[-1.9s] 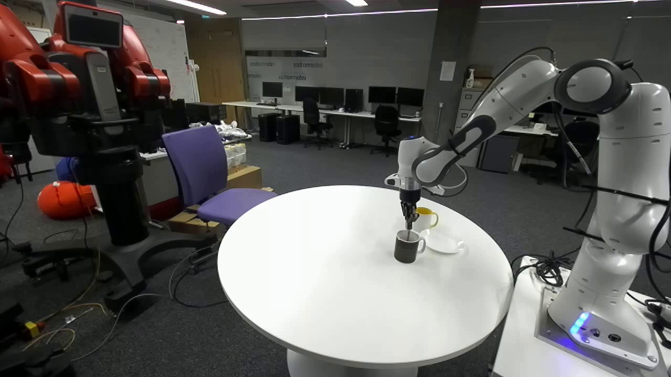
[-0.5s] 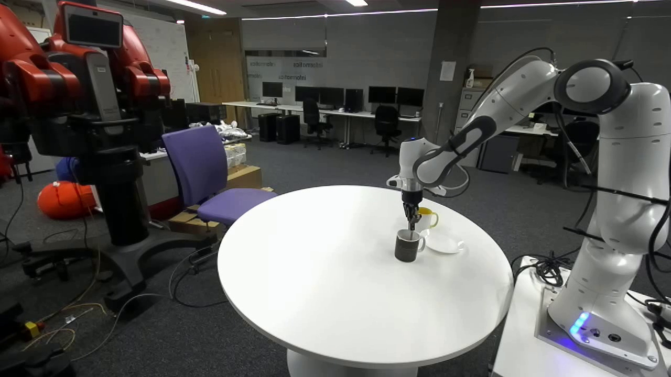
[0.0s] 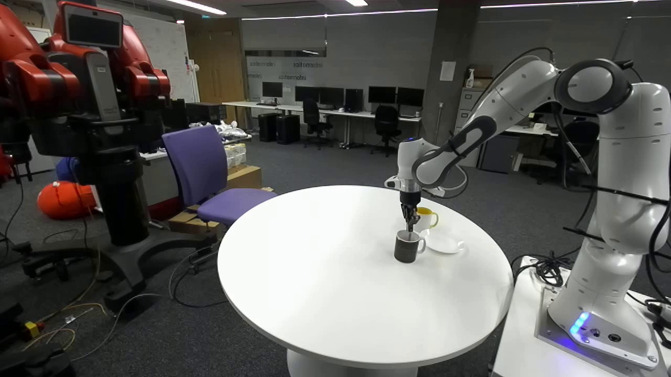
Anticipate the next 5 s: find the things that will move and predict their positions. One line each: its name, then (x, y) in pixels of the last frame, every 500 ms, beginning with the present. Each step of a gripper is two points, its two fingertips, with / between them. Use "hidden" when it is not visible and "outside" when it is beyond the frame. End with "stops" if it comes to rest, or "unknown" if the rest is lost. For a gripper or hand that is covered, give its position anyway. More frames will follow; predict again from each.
metal spoon: (409, 239) (408, 238) (409, 237) (409, 237) (410, 235) (412, 227) (414, 219) (416, 209) (422, 199) (429, 191) (435, 201)
gripper: (409, 231)/(409, 231) (408, 229)/(408, 229) (409, 228)/(409, 229) (410, 230)/(410, 230) (409, 229)/(409, 230) (410, 222)/(410, 223) (414, 208)/(415, 209) (416, 198)/(416, 199) (421, 186)/(421, 186) (432, 182)/(432, 183) (439, 192)/(439, 192)

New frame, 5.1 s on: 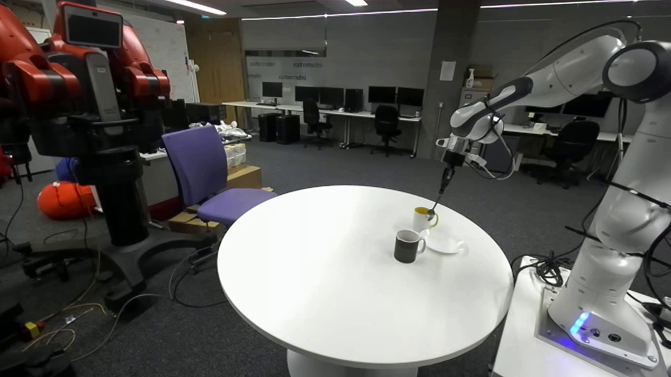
metal spoon: (436, 204) (443, 216) (450, 220) (458, 224) (454, 225) (450, 227) (447, 228) (450, 232) (451, 234) (448, 232) (445, 230)
gripper: (440, 195)/(440, 195) (447, 207)/(447, 207) (454, 211)/(454, 211) (461, 217)/(461, 217) (452, 215)/(452, 215) (445, 217)/(445, 217) (451, 222)/(451, 221) (455, 225)/(455, 225) (456, 227)/(456, 227) (453, 225)/(453, 225) (449, 226)/(449, 223)

